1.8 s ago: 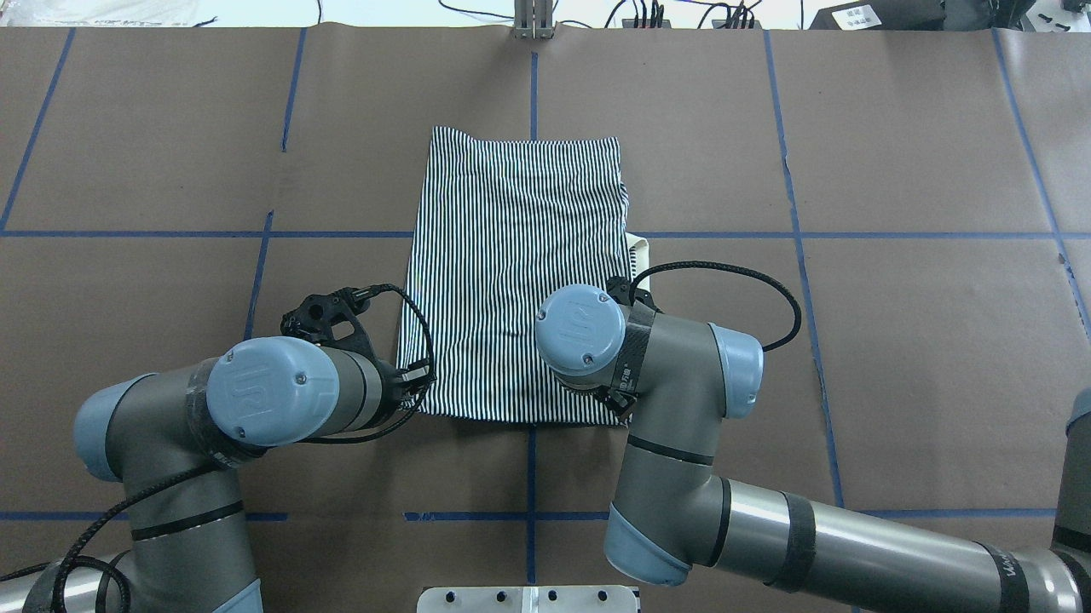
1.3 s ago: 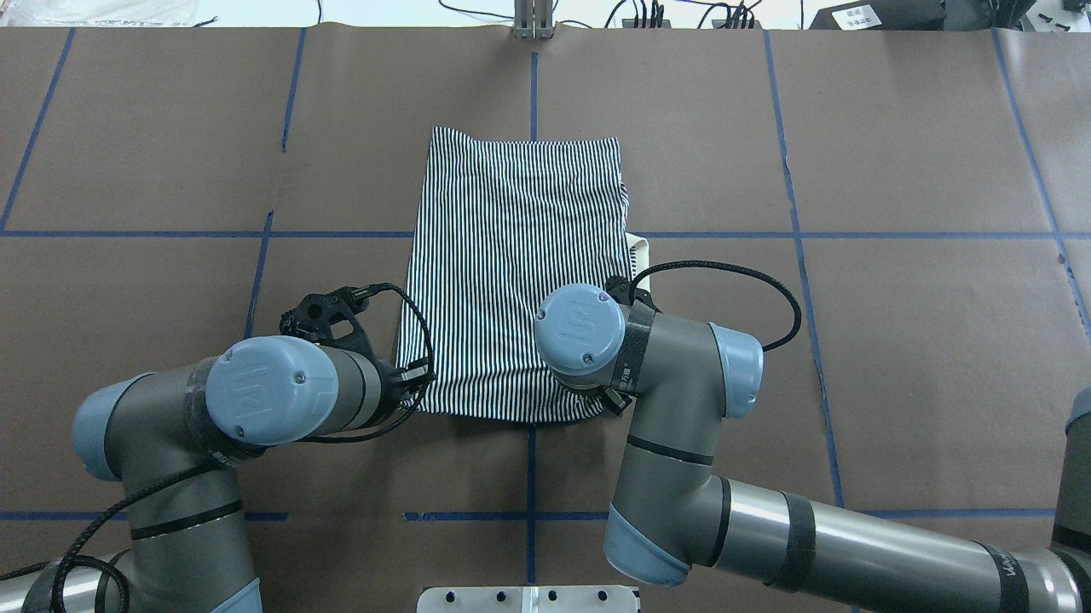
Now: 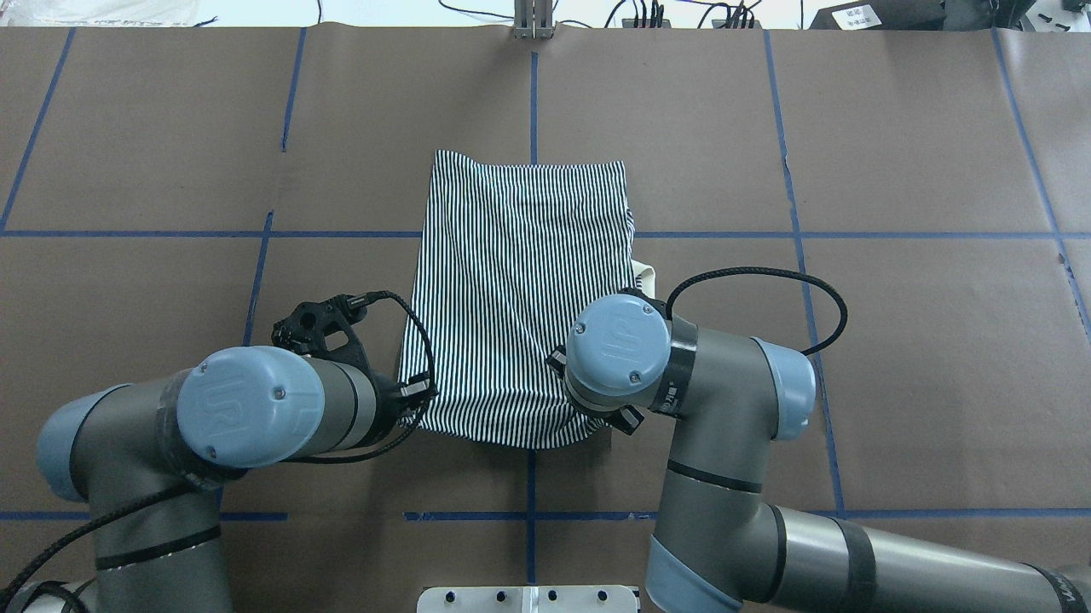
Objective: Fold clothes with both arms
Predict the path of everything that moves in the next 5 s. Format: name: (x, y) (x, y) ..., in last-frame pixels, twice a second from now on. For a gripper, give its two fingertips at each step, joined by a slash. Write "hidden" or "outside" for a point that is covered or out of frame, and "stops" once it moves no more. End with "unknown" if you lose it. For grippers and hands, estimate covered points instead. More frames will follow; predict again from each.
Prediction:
black-and-white striped shirt: (522, 301) (506, 389) (507, 365) (512, 338) (514, 317) (510, 310) stops
robot's left gripper: (409, 425)/(411, 424) (424, 532)/(425, 532) (413, 462)/(414, 461) (404, 354)/(406, 353) (410, 329)/(411, 329) (398, 234)/(414, 226) (340, 179)/(397, 157) (293, 175)/(355, 154) (254, 171)/(318, 152) stops
robot's right gripper: (585, 409)/(591, 414) (573, 476)/(579, 480) (584, 414)/(591, 418) (582, 343)/(588, 347) (566, 292)/(572, 296) (546, 206)/(570, 217) (548, 155)/(604, 175) (533, 181)/(597, 194) (518, 280)/(583, 274) (518, 282)/(577, 269) (538, 230)/(594, 215)

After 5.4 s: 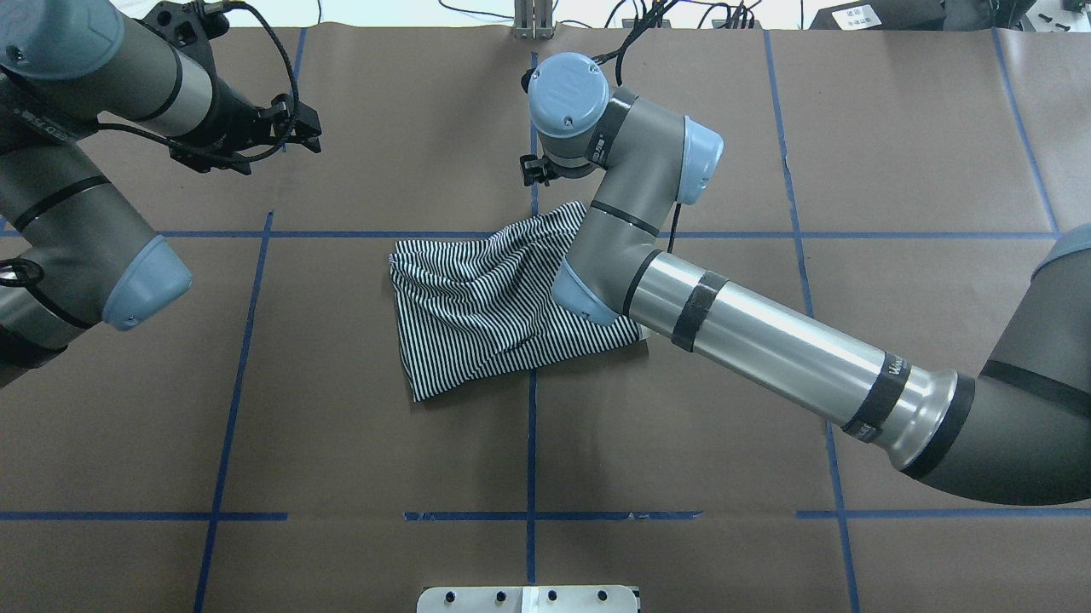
robot's left gripper: (253, 168)/(316, 148) (321, 230)/(380, 202) (369, 249)/(419, 221) (381, 254)/(421, 231) (385, 258)/(420, 238) (396, 273)/(431, 254) (408, 279)/(424, 271) (399, 263)/(400, 263) (380, 243)/(381, 243) (360, 237)/(397, 218) (275, 167)/(339, 147)
robot's right gripper: (549, 179)/(605, 164) (552, 160)/(612, 150) (583, 184)/(644, 179) (595, 195)/(657, 192) (594, 196)/(656, 193) (595, 196)/(657, 193) (595, 196)/(657, 194) (594, 196)/(656, 194) (594, 199)/(656, 199) (598, 202)/(660, 202) (641, 166)/(706, 167)

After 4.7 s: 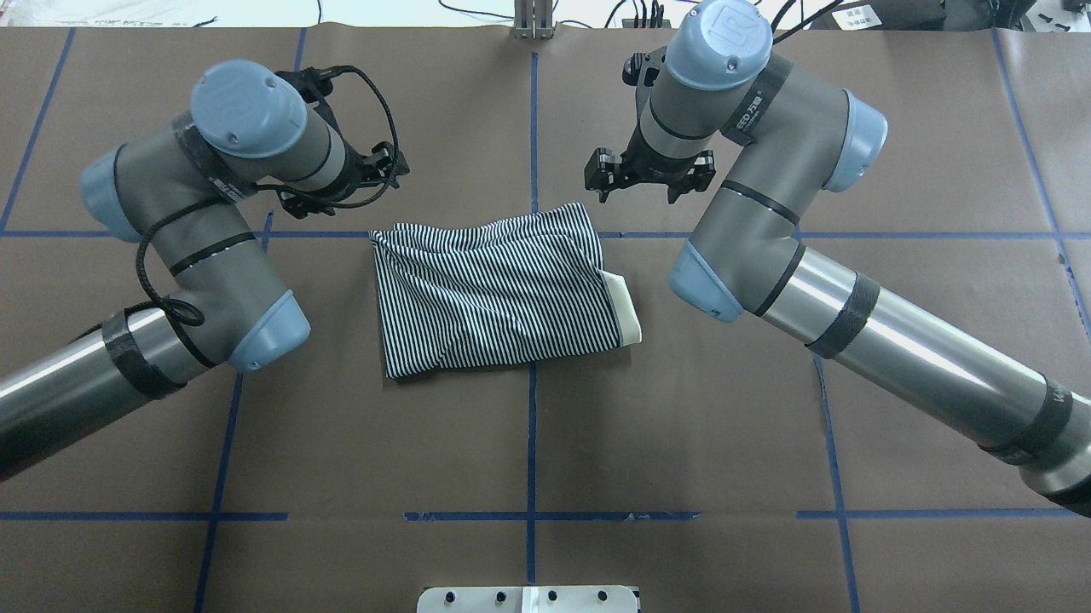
robot's left gripper: (332, 208)/(390, 184) (180, 125)/(251, 115) outside outside outside outside outside stops
robot's right gripper: (605, 195)/(668, 196) (709, 133)/(775, 130) (939, 144)/(1003, 135) outside outside outside outside outside stops

